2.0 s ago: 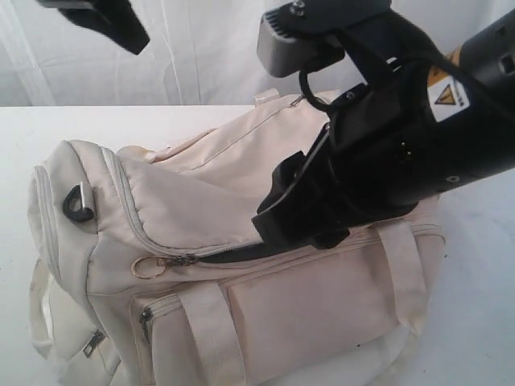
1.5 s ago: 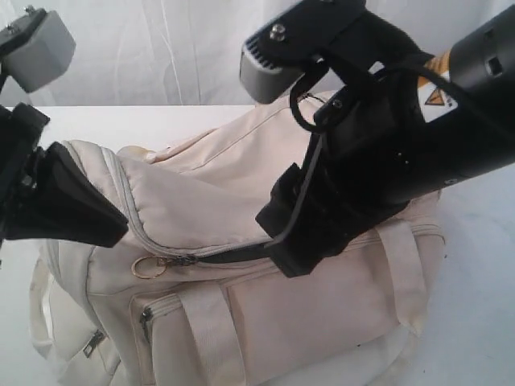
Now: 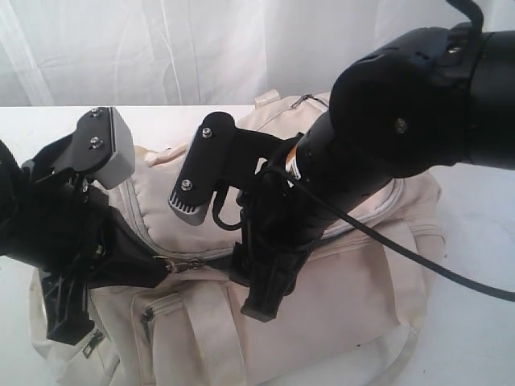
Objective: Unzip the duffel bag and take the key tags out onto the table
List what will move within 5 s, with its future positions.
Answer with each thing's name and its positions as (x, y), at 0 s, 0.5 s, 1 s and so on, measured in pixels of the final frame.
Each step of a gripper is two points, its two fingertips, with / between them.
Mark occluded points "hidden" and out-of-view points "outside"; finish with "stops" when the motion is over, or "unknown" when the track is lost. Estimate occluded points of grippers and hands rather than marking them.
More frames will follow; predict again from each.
robot's left gripper: (161, 272)/(162, 278) (153, 262)/(155, 269) (159, 237)/(162, 243) (174, 216)/(184, 236) (172, 225)/(188, 262) (169, 254)/(188, 296) (168, 222)/(187, 249) (145, 165)/(167, 207) (145, 330)/(156, 380) (173, 278)/(194, 309) (199, 242)/(223, 263)
robot's right gripper: (236, 278)/(255, 219) (234, 278)/(253, 219) (214, 239)/(217, 235) (218, 243)/(219, 239) (217, 243)/(219, 239) (217, 261)/(219, 257) (217, 269)/(219, 265) (220, 285)/(238, 248) (226, 275)/(247, 229) (211, 235)/(231, 198) (238, 190)/(245, 179)

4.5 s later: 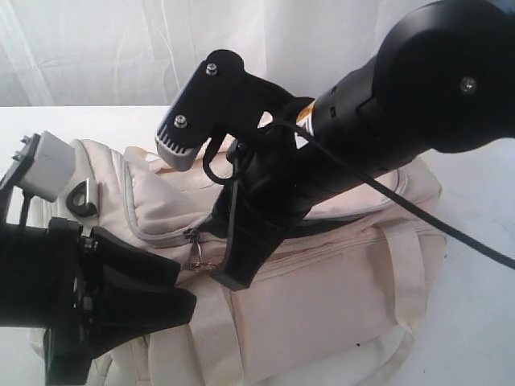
robot's left gripper: (173, 278)/(194, 309) (199, 242)/(223, 263) (203, 253)/(223, 270) (214, 262)/(216, 263) (227, 220)/(229, 221) (157, 308)/(158, 312) (221, 294)/(222, 302) (230, 255)/(232, 326) (232, 268)/(228, 332) (226, 269)/(223, 314) (229, 221)/(230, 267)
robot's right gripper: (211, 235)/(231, 198) (238, 190)/(245, 179) (273, 194)/(280, 182) (282, 212)/(290, 199) (275, 251)/(297, 198) (318, 216)/(348, 168) (384, 198)/(417, 149) (450, 162)/(451, 161) (435, 154)/(435, 154) (431, 153)/(431, 153) (429, 149)/(429, 149)

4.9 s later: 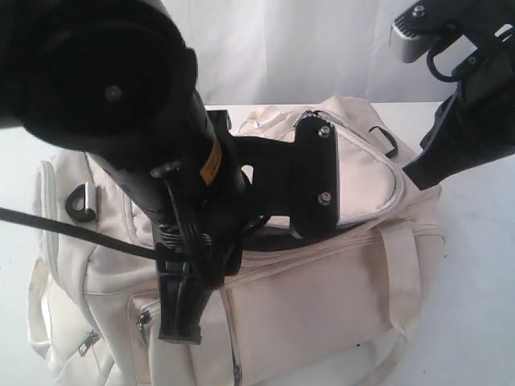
robot's left gripper: (232, 230)/(233, 275) (203, 217)/(203, 265) (201, 215)/(201, 262) (200, 215)/(200, 262) (172, 189)/(172, 235) (161, 181)/(165, 225) (123, 203)/(124, 207) (132, 260)/(135, 263) (155, 239)/(194, 248) (173, 248)/(223, 262) (172, 251)/(208, 262)
robot's right gripper: (429, 150)/(429, 150) (352, 176)/(372, 155) (295, 237)/(310, 175) (283, 260)/(294, 203) (285, 235)/(286, 231) (286, 235)/(287, 231) stops

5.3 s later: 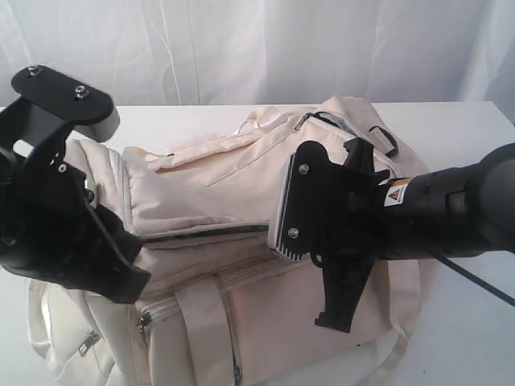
robot's left gripper: (111, 229)/(148, 243) (62, 174)/(99, 190) (56, 157)/(93, 172) (63, 151)/(100, 162) (73, 166)/(109, 177) (90, 172)/(96, 174) (91, 174)/(96, 176) (72, 155)/(77, 157) (73, 134)/(78, 135) (51, 113)/(60, 115) outside/(8, 95)
robot's right gripper: (288, 237)/(289, 234) (288, 237)/(289, 233) (287, 235)/(288, 232) (286, 230)/(293, 208) (222, 257)/(244, 186) (165, 256)/(187, 193) (173, 245)/(175, 238) (171, 252)/(172, 246) (171, 263)/(173, 257) (169, 249)/(171, 243) (159, 277)/(179, 221)

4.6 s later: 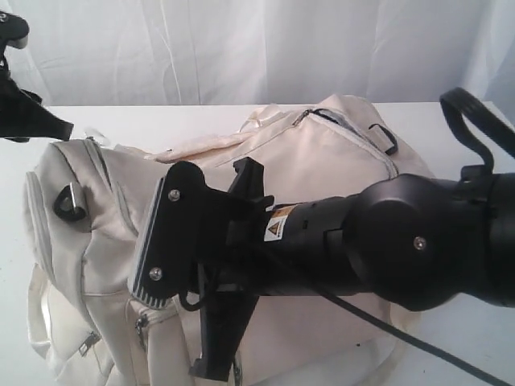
cream duffel bag: (232, 244) (234, 244) (234, 244) (234, 244) (235, 244) (235, 244) (235, 244) (235, 244) (235, 244) (235, 244) (233, 228)
robot's left gripper: (36, 111)/(58, 115) outside/(3, 110) (104, 159)/(102, 201) (133, 171)/(124, 220) (142, 200)/(140, 212) (169, 154)/(169, 159) (224, 151)/(228, 215) (279, 187)/(291, 240) (278, 187)/(289, 235) (273, 186)/(274, 193) (193, 54)/(195, 59)
robot's right gripper: (169, 258)/(171, 251) (157, 256)/(181, 198) (359, 183)/(360, 182) (388, 168)/(388, 168) (389, 168)/(389, 168) (397, 162)/(398, 162) (412, 154)/(412, 154) (418, 158)/(418, 158) (419, 159)/(420, 159) (428, 154)/(428, 154) (428, 154)/(428, 154)

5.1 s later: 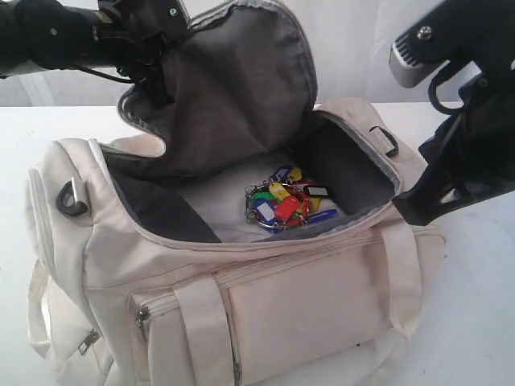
cream duffel bag: (233, 224) (230, 224) (232, 232) (233, 242) stops
ring of colourful key tags: (288, 201) (288, 201) (288, 201) (288, 201) (288, 201) (288, 201) (288, 201) (288, 202) (288, 203) (289, 203) (285, 180)
robot's left gripper: (177, 42)/(180, 47) (108, 11)/(141, 53) (75, 12)/(119, 40) (117, 76)/(161, 95) (108, 54)/(147, 65) outside outside outside outside stops
robot's right gripper: (428, 154)/(428, 154) (425, 157)/(425, 157) (423, 161)/(423, 161) (418, 158)/(418, 158) (418, 158)/(418, 157) (415, 155)/(415, 155) (309, 116)/(309, 116) (276, 153)/(303, 139) (274, 204)/(308, 185) (281, 199)/(294, 191) (276, 149)/(287, 144)

